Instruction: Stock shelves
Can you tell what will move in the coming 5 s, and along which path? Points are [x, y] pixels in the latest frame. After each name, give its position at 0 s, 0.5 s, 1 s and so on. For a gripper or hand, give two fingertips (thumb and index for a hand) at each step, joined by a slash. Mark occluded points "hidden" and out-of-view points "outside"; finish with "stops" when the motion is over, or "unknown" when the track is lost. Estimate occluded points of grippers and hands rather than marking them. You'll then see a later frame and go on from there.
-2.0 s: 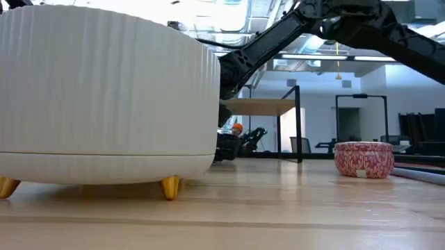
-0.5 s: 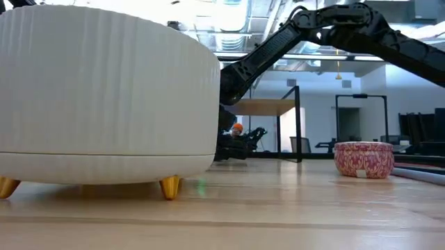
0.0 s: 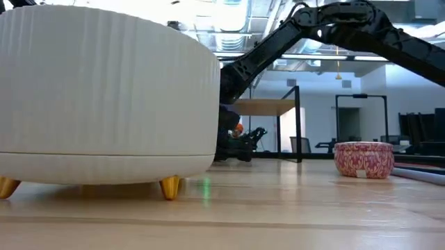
white ribbed pot with gold feet: [97, 99] [97, 99] [97, 99] [96, 99] [94, 98] [92, 97] [84, 98] [70, 103] stops
wooden shelf with black frame: [228, 119] [228, 119] [228, 119] [230, 117] [235, 112] [239, 106] [240, 105] [234, 110] stops
right gripper: [203, 153]/[228, 153] [209, 154]/[234, 154] [219, 118]/[241, 120] [241, 70]/[259, 74] [257, 79]/[273, 82] [274, 88]/[287, 91] [286, 95]/[297, 96] [291, 97]/[299, 98] [278, 62]/[292, 70] [261, 19]/[282, 36] [238, 63]/[252, 71]
left gripper: outside outside outside [10, 42]/[28, 38] outside outside outside [10, 52]/[28, 49] [14, 49]/[30, 46] [17, 45]/[33, 43] [14, 49]/[31, 47]

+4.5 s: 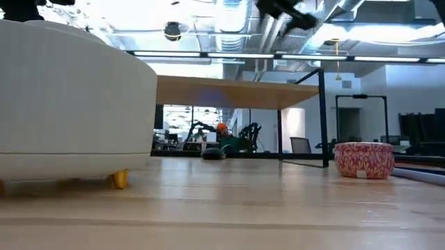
right gripper: [261, 19]/[282, 36] [238, 63]/[252, 71] [214, 106]/[222, 107] [209, 133]/[214, 132] [215, 145]/[220, 145] [212, 142]/[216, 142] [209, 140]/[213, 140] outside outside outside outside
left gripper: [17, 45]/[33, 43] [14, 49]/[31, 47] [12, 53]/[29, 50] stops
human hand: outside outside outside outside outside outside [433, 101]/[328, 40] [444, 181]/[400, 104] [402, 139]/[327, 103] [388, 151]/[327, 114] [427, 130]/[376, 109]

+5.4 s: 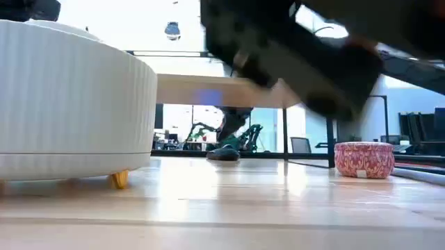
wooden shelf with black frame: [236, 109] [236, 109] [236, 109] [236, 109] [232, 116] stops
right gripper: [216, 142]/[220, 142] [226, 55]/[230, 56] [222, 16]/[226, 17] [167, 82]/[172, 84] [187, 101]/[191, 103] [192, 76]/[196, 78] [196, 49]/[200, 50] [239, 108]/[244, 109] [240, 136]/[245, 137] [222, 144]/[229, 144] [219, 147]/[230, 147]
left gripper: [10, 56]/[28, 53] [13, 58]/[31, 55] [14, 59]/[31, 56] [17, 56]/[35, 53] [17, 56]/[35, 53] [17, 59]/[35, 56] [17, 62]/[35, 59] stops

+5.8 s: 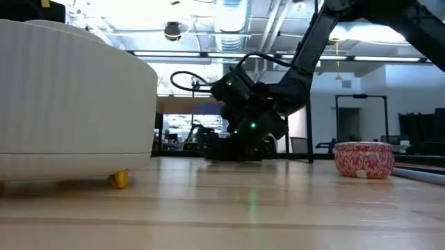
black computer mouse: [223, 154] [223, 154] [222, 154] [219, 154] [216, 154] stops
right gripper: [212, 152]/[233, 153] [212, 153]/[238, 152] [210, 153]/[238, 152] [206, 153]/[235, 153] [202, 153]/[232, 154] [198, 153]/[229, 155] [198, 153]/[230, 155] [198, 153]/[230, 155] [199, 153]/[231, 155] [197, 152]/[230, 156] [206, 142]/[234, 149]

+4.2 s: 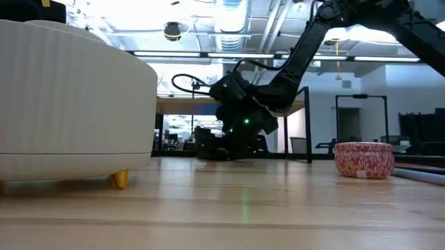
black computer mouse: [213, 154] [211, 155] [216, 156] [216, 156] [217, 157] [217, 157] [217, 157] [219, 157] [225, 150] [240, 113] [321, 92]
right gripper: [199, 153]/[232, 155] [196, 152]/[229, 157] [213, 136]/[236, 144] [205, 126]/[229, 136] [198, 121]/[224, 132] [200, 129]/[226, 141] [204, 133]/[232, 139] [195, 158]/[226, 154] [199, 157]/[237, 151] [214, 121]/[249, 115] [292, 112]/[302, 101]

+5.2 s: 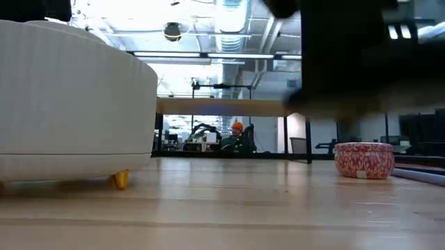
black computer mouse: [372, 94] [407, 186] stops
right gripper: [344, 122]/[334, 108] [337, 214]/[341, 198] [323, 130]/[327, 119] [311, 50]/[317, 44] [339, 28]/[340, 10] [367, 24]/[369, 1] [375, 23]/[382, 1] [380, 27]/[388, 3] [385, 27]/[392, 3] [390, 22]/[395, 2] [393, 19]/[396, 1]
left gripper: [17, 58]/[35, 55] [17, 57]/[35, 53] [19, 54]/[37, 51] [25, 49]/[45, 46] [38, 26]/[57, 23] [43, 15]/[58, 11] [47, 17]/[61, 13] [51, 22]/[63, 18] [53, 26]/[66, 22] [54, 27]/[70, 27] [54, 28]/[72, 29]

